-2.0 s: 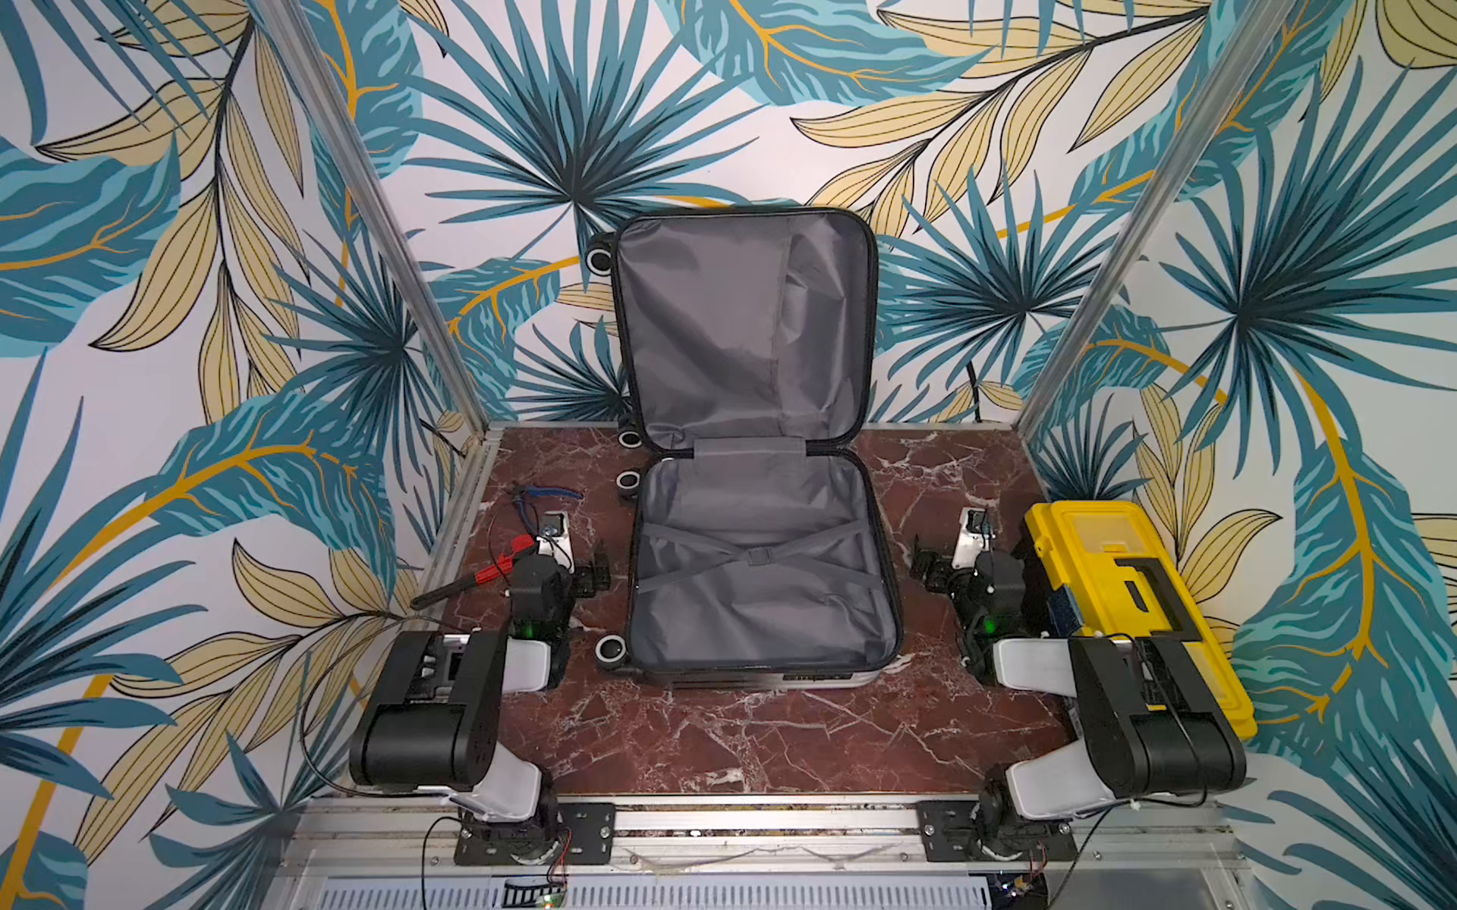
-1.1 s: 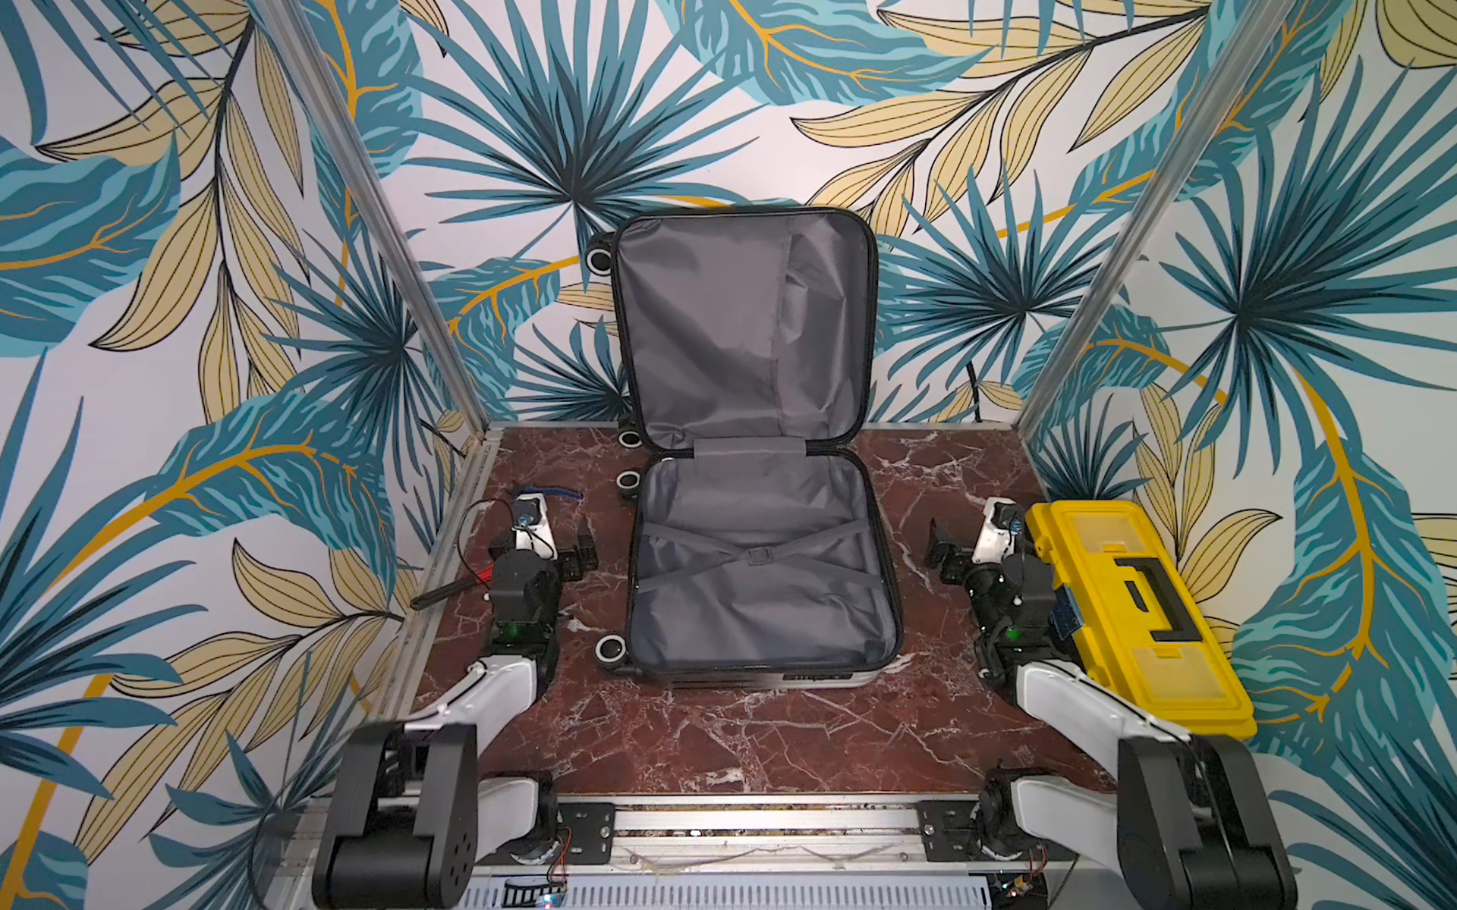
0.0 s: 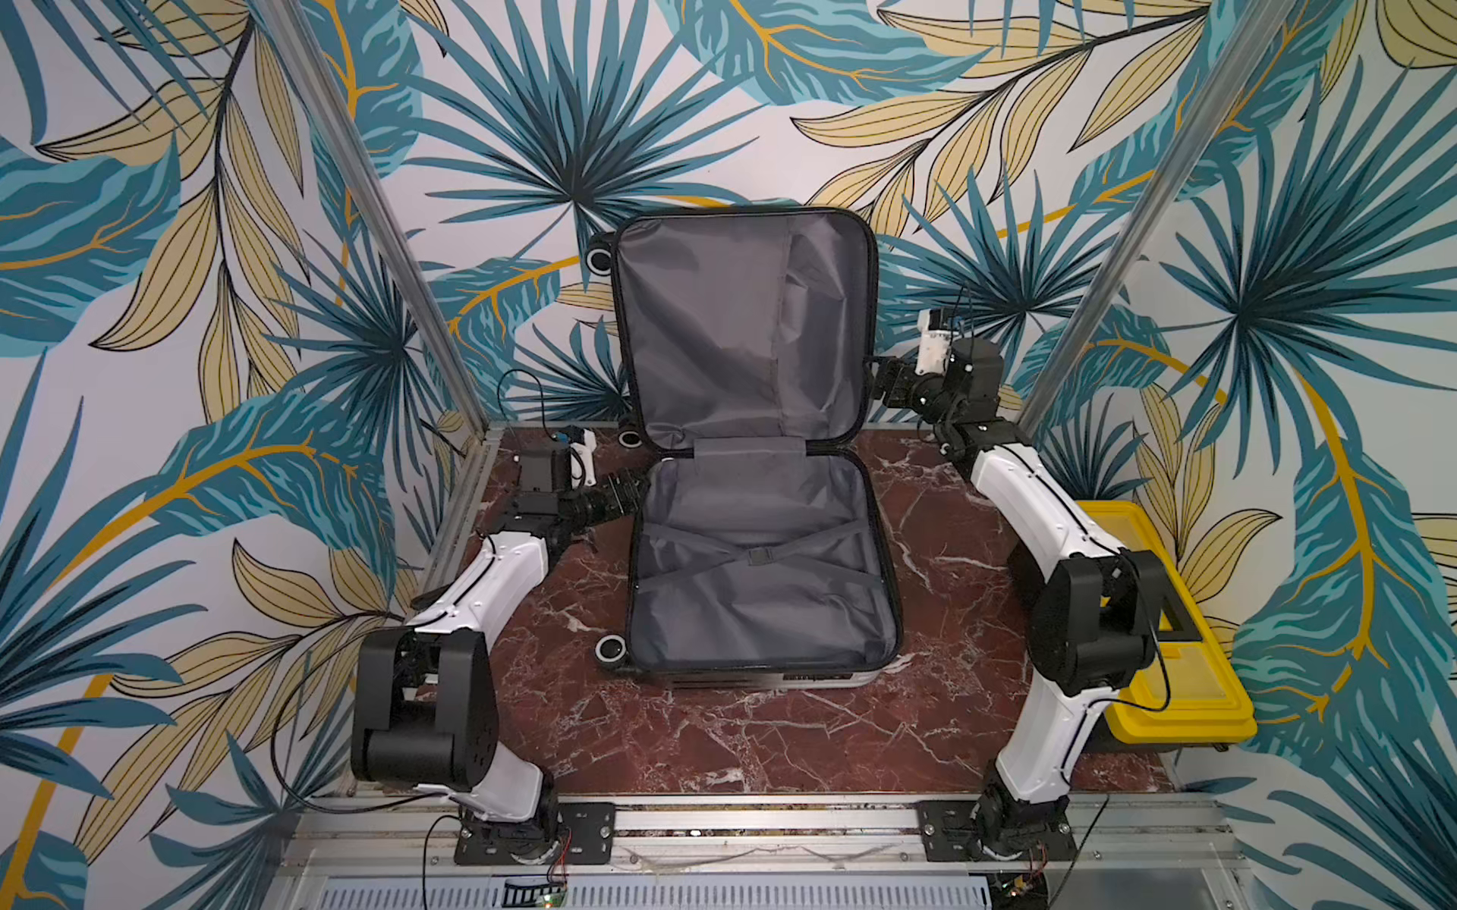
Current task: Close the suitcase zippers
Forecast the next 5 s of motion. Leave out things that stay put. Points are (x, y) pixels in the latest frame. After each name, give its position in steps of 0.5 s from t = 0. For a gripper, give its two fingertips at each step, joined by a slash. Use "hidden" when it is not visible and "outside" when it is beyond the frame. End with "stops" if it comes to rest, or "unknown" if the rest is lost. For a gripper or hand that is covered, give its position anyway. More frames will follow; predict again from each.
space-print hard-shell suitcase: (751, 455) (751, 455) (753, 457) (757, 461) (759, 471) (754, 490) (746, 511) (737, 536) (735, 541) (735, 541) (748, 541)
left gripper: (644, 471)/(642, 489) (652, 499)/(648, 519) (648, 516)/(643, 533) (645, 503)/(641, 522) (640, 497)/(636, 518) (624, 506)/(625, 528) (596, 519)/(602, 541) (534, 530)/(565, 573) (550, 531)/(579, 569) (588, 530)/(604, 559) (620, 516)/(623, 542)
right gripper: (872, 359)/(872, 384) (864, 354)/(864, 379) (873, 368)/(872, 392) (893, 406)/(891, 427) (904, 439)/(900, 460) (898, 456)/(895, 477) (893, 480)/(891, 500) (892, 555)/(898, 573) (907, 554)/(915, 578) (889, 525)/(891, 546) (892, 542)/(890, 561)

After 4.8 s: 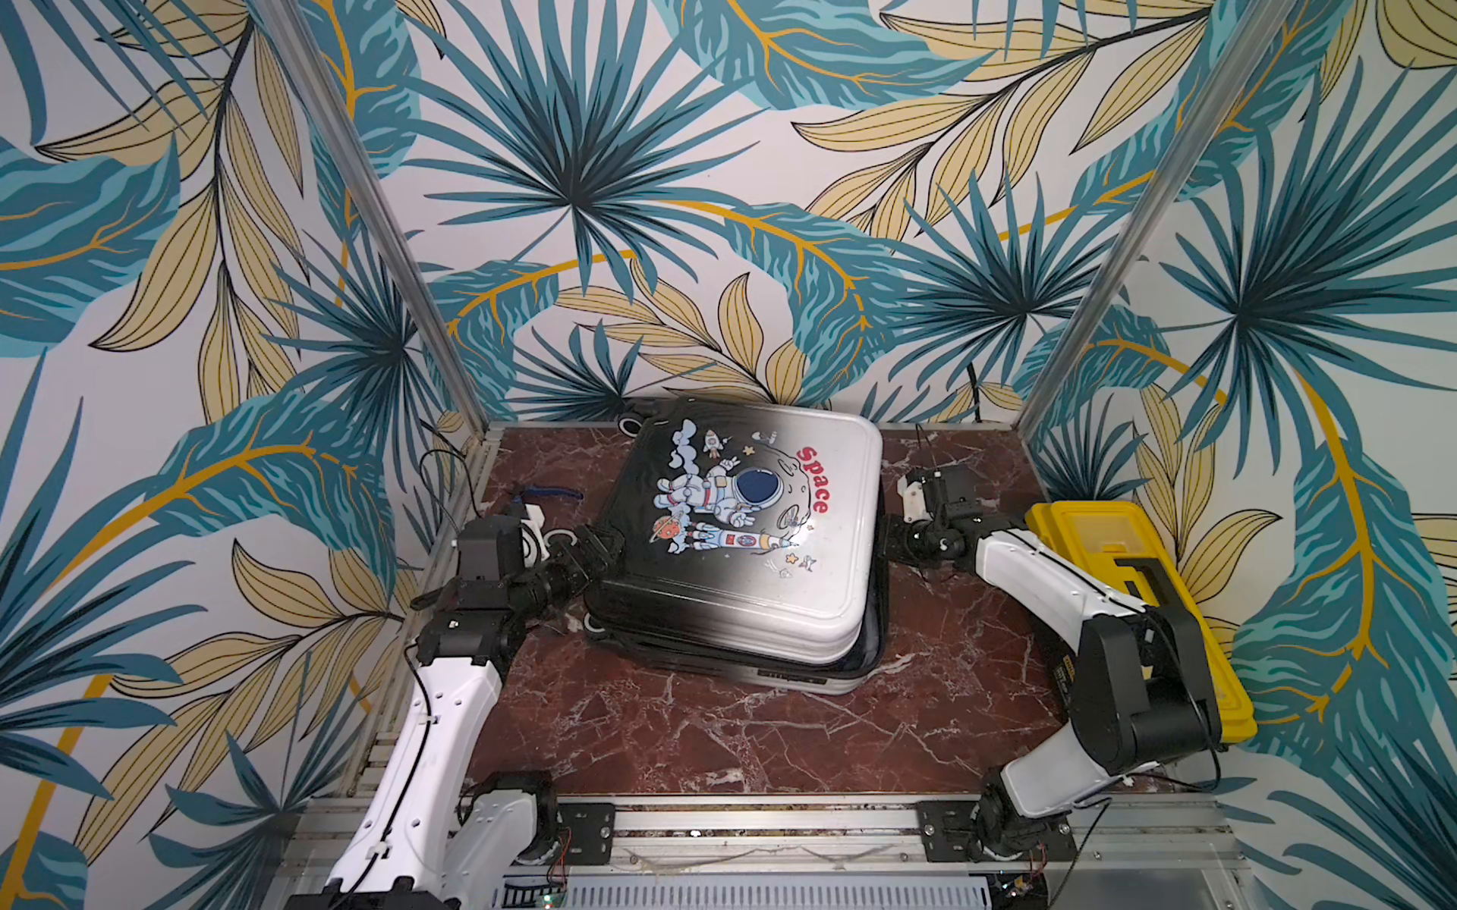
space-print hard-shell suitcase: (735, 541) (767, 541) (808, 535) (813, 528) (813, 528) (813, 528) (813, 528) (808, 521) (801, 510) (790, 496) (790, 496)
left gripper: (610, 530)/(615, 557) (635, 494)/(635, 519) (685, 435)/(685, 464) (697, 409)/(694, 439) (659, 491)/(656, 511) (693, 553)/(691, 573) (707, 568)/(703, 590) (690, 548)/(685, 571) (672, 519)/(667, 541) (665, 464)/(662, 487) (655, 510)/(653, 529)
right gripper: (883, 530)/(883, 551) (906, 560)/(899, 578) (902, 596)/(895, 614) (888, 591)/(888, 617) (926, 565)/(918, 599) (921, 525)/(922, 554) (919, 495)/(931, 520) (915, 490)/(936, 519) (911, 498)/(938, 530) (915, 541)/(933, 566) (919, 564)/(939, 591)

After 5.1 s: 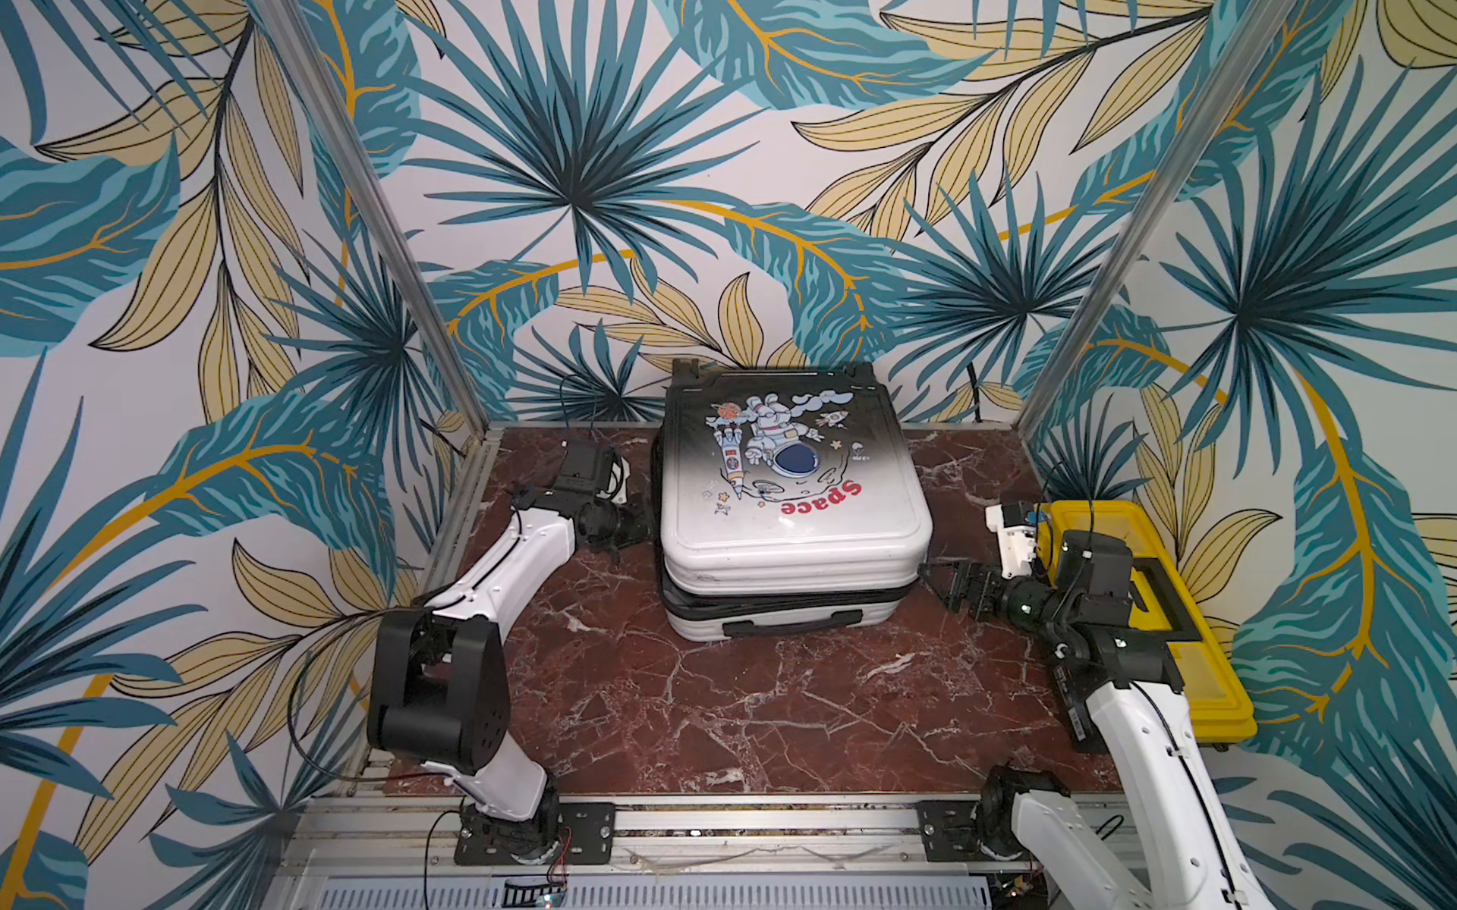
space-print hard-shell suitcase: (790, 496) (790, 496) (775, 492) (763, 486) (756, 482) (754, 480) (752, 480) (752, 484) (754, 494) (756, 505) (760, 505)
left gripper: (653, 519)/(651, 537) (661, 553)/(657, 569) (642, 540)/(638, 559) (632, 511)/(627, 531) (626, 501)/(622, 521) (624, 498)/(619, 519) (622, 500)/(618, 520) (620, 502)/(616, 522) (616, 506)/(612, 526) (612, 510)/(608, 530) (619, 521)/(615, 541)
right gripper: (920, 569)/(940, 596) (924, 582)/(942, 607) (908, 596)/(926, 621) (884, 595)/(900, 618) (867, 591)/(883, 612) (861, 589)/(877, 610) (862, 589)/(878, 610) (853, 602)/(868, 624) (831, 628)/(843, 648) (808, 653)/(817, 671) (779, 646)/(788, 667)

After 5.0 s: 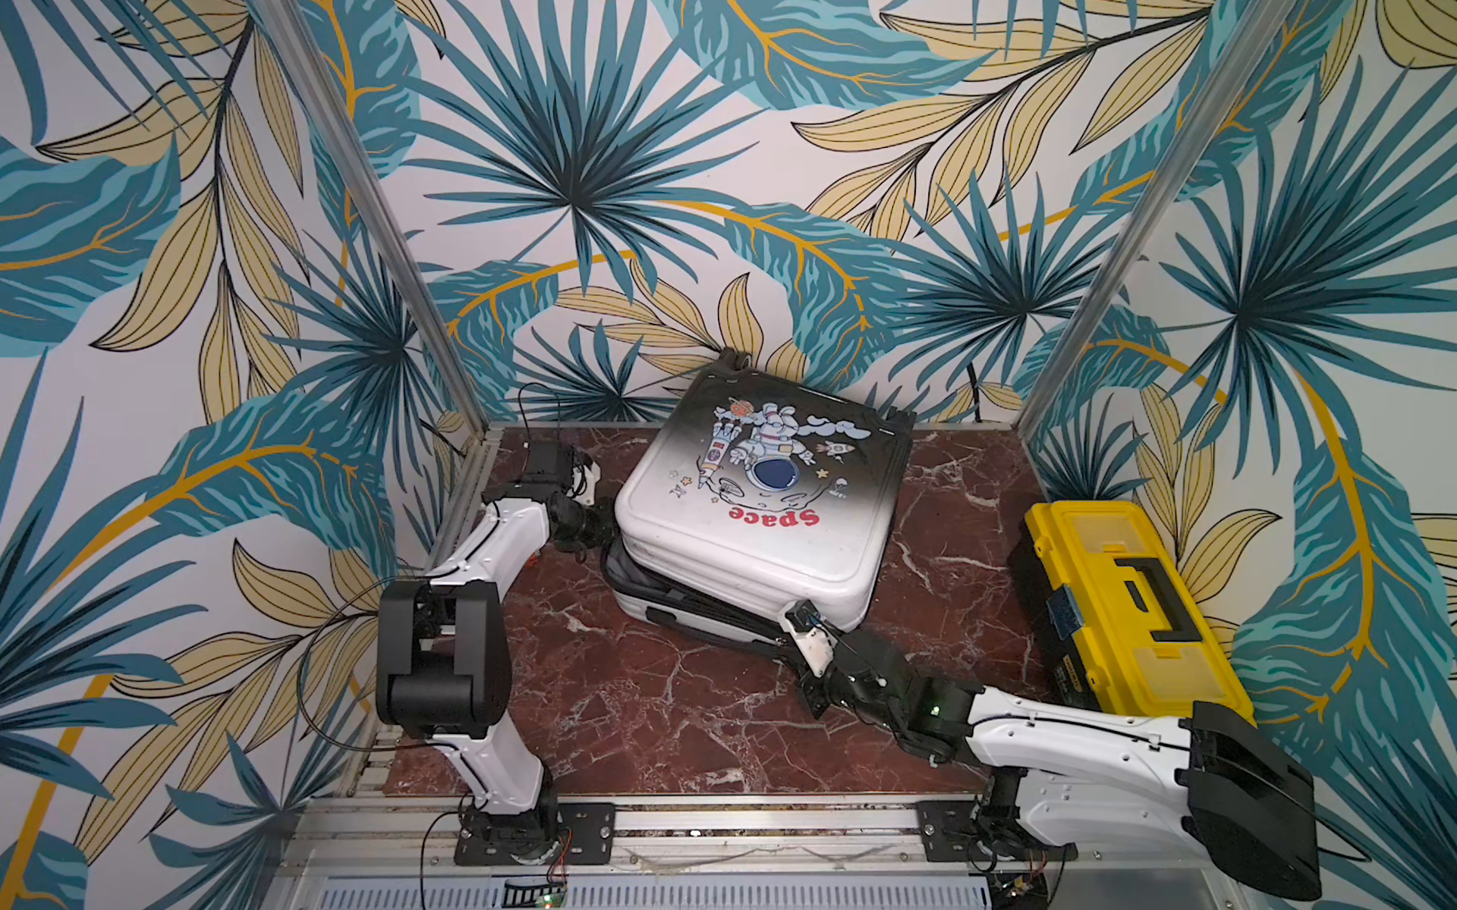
space-print hard-shell suitcase: (760, 505) (790, 530) (801, 539) (799, 539) (801, 543) (799, 544) (812, 545) stops
left gripper: (619, 521)/(615, 541) (649, 560)/(644, 580) (657, 580)/(653, 599) (654, 582)/(649, 600) (655, 582)/(651, 601) (652, 581)/(647, 599) (664, 588)/(660, 607) (675, 580)/(671, 601) (680, 533)/(675, 556) (690, 490)/(683, 513) (689, 489)/(683, 511)
right gripper: (779, 646)/(788, 667) (754, 651)/(763, 671) (719, 660)/(728, 679) (695, 652)/(702, 672) (668, 651)/(675, 671) (657, 649)/(664, 669) (663, 663)/(670, 682) (675, 679)/(684, 698) (751, 639)/(771, 668) (857, 619)/(872, 658) (886, 615)/(896, 657)

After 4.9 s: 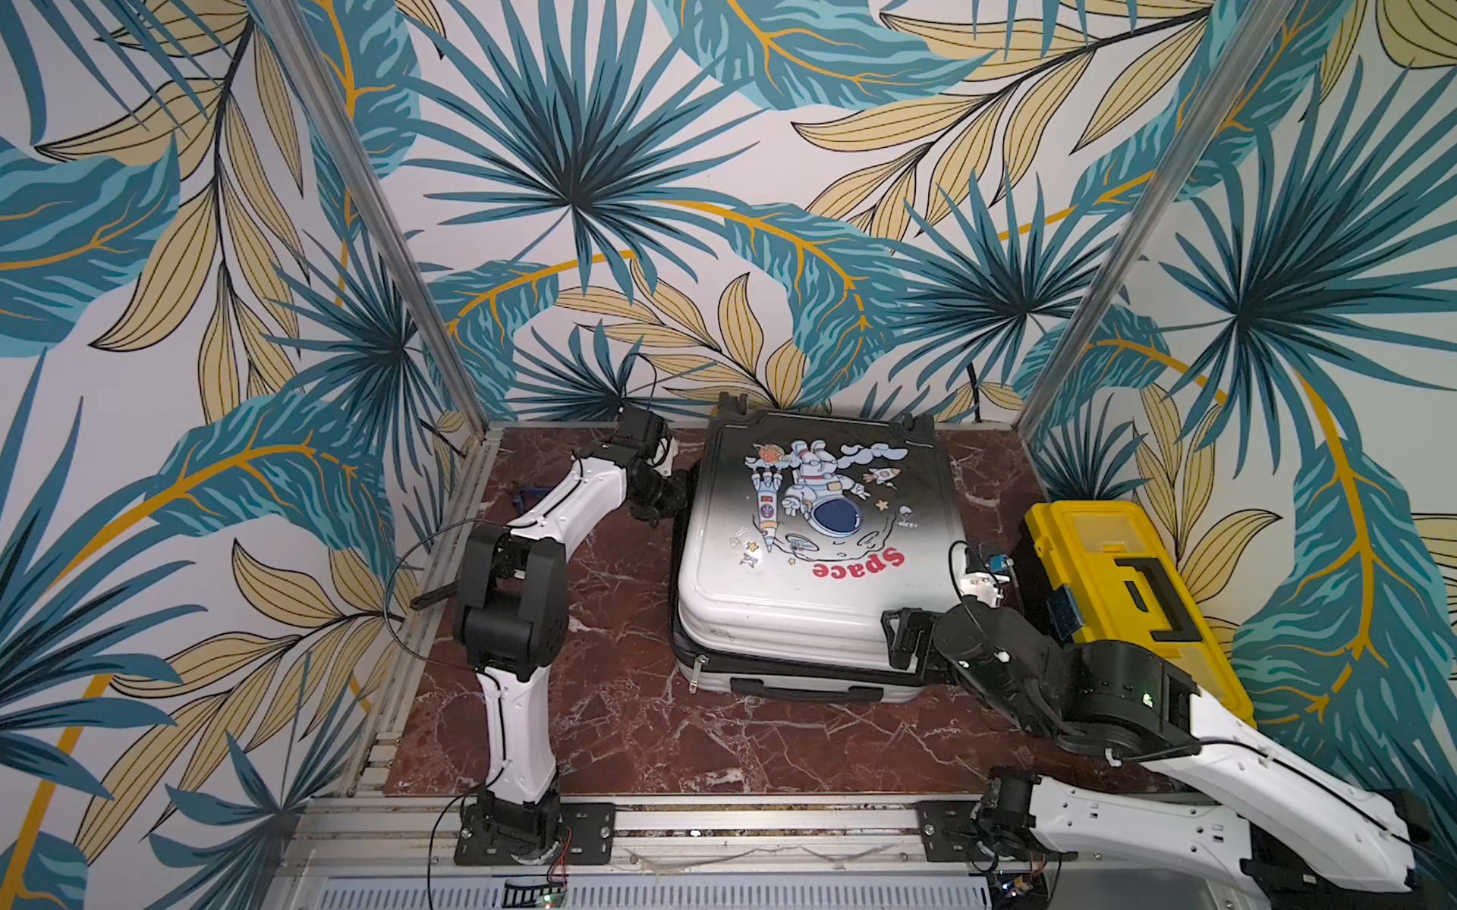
space-print hard-shell suitcase: (822, 546) (808, 555) (799, 571) (783, 555) (778, 543) (776, 537) (776, 537) (776, 537) (776, 537) (780, 526) (794, 518)
left gripper: (692, 485)/(685, 507) (672, 514)/(669, 535) (649, 571)/(646, 589) (671, 605)/(665, 625) (688, 593)/(685, 632) (668, 546)/(656, 595) (639, 500)/(610, 542) (632, 512)/(610, 541) (634, 512)/(614, 540) (646, 521)/(627, 548) (674, 549)/(656, 580)
right gripper: (886, 614)/(895, 657) (892, 617)/(902, 655) (897, 594)/(904, 623) (893, 526)/(898, 549) (888, 497)/(888, 524) (880, 514)/(891, 544) (867, 575)/(896, 603) (857, 594)/(891, 622) (850, 587)/(885, 616) (855, 550)/(885, 576) (874, 516)/(904, 543)

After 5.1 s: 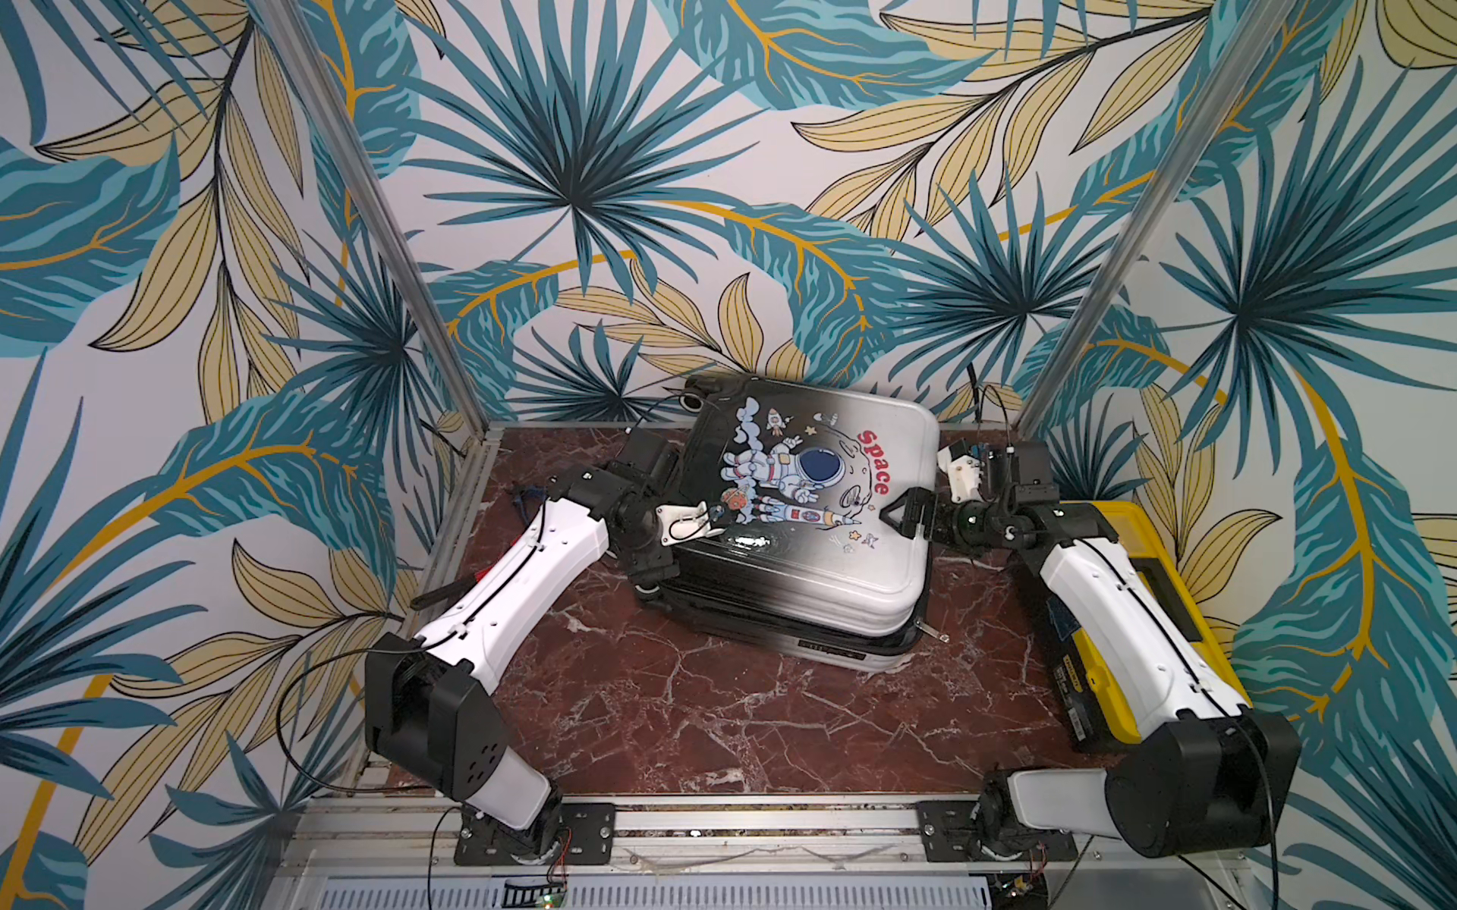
space-print hard-shell suitcase: (797, 516) (801, 516) (799, 516) (795, 516) (790, 514) (798, 512) (831, 512) stops
left gripper: (681, 555)/(662, 587) (688, 562)/(669, 591) (675, 550)/(657, 579) (662, 536)/(643, 566) (656, 530)/(638, 556) (668, 539)/(652, 566) (706, 580)/(686, 607) (683, 571)/(660, 599) (686, 568)/(653, 602) (690, 558)/(654, 591) (688, 560)/(660, 589)
right gripper: (879, 510)/(908, 537) (888, 500)/(915, 526) (889, 500)/(918, 526) (890, 500)/(920, 526) (888, 498)/(920, 523) (890, 485)/(922, 508) (920, 466)/(948, 487) (929, 467)/(954, 488) (929, 479)/(954, 501) (924, 495)/(951, 515) (920, 507)/(949, 532)

